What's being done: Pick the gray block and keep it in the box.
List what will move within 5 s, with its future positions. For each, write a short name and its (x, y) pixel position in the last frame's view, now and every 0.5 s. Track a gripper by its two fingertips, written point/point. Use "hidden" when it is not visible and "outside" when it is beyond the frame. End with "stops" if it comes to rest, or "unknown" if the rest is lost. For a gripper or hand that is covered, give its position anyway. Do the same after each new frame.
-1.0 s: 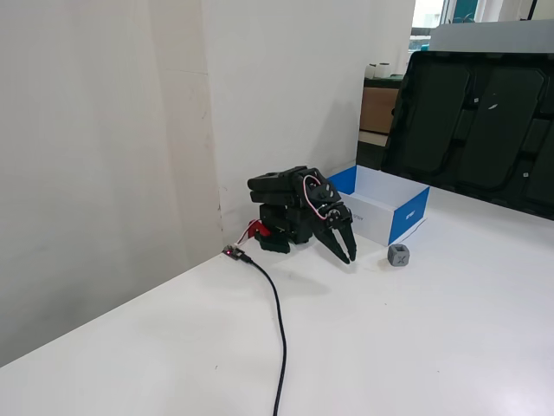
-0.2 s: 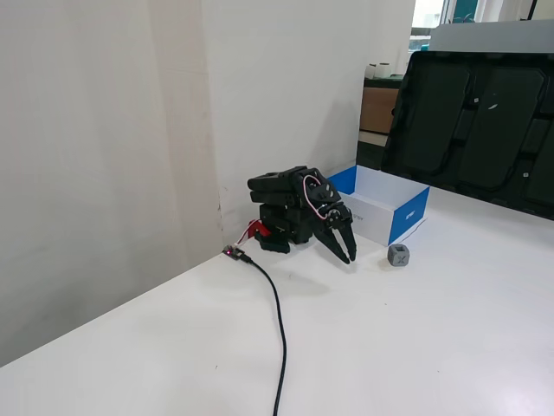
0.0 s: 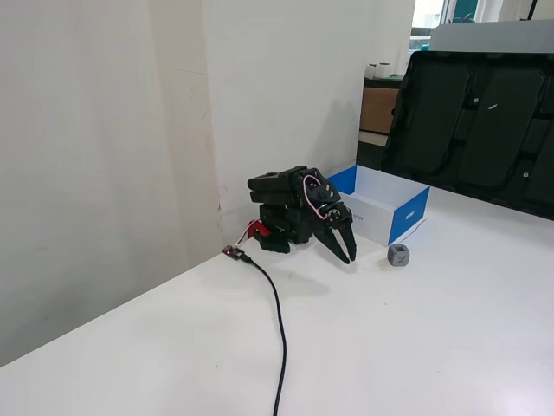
gray block: (398, 255) (398, 255) (398, 255) (398, 255) (398, 255) (398, 255) (398, 255) (398, 255) (396, 255) (399, 242) (411, 209)
gripper: (351, 264)/(351, 264) (351, 264)/(351, 264) (352, 263)/(352, 263) (360, 246)/(360, 246) (367, 240)/(367, 240) (375, 242)/(394, 240) (378, 246)/(409, 248) (383, 250)/(412, 254) (386, 255)/(410, 260) (388, 256)/(400, 258) (406, 219)/(419, 219)

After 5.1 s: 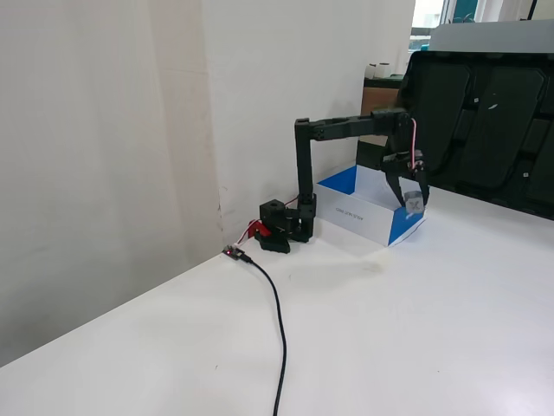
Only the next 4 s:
gray block: (414, 202) (383, 171) (353, 194) (353, 194) hidden (353, 194) stops
gripper: (406, 208)/(418, 207) (375, 170)/(391, 163) (381, 173)/(382, 173) (397, 211)/(397, 211) (368, 254)/(368, 254) (357, 259)/(357, 259) (356, 259)/(356, 259) (351, 262)/(351, 262) (351, 262)/(351, 262)

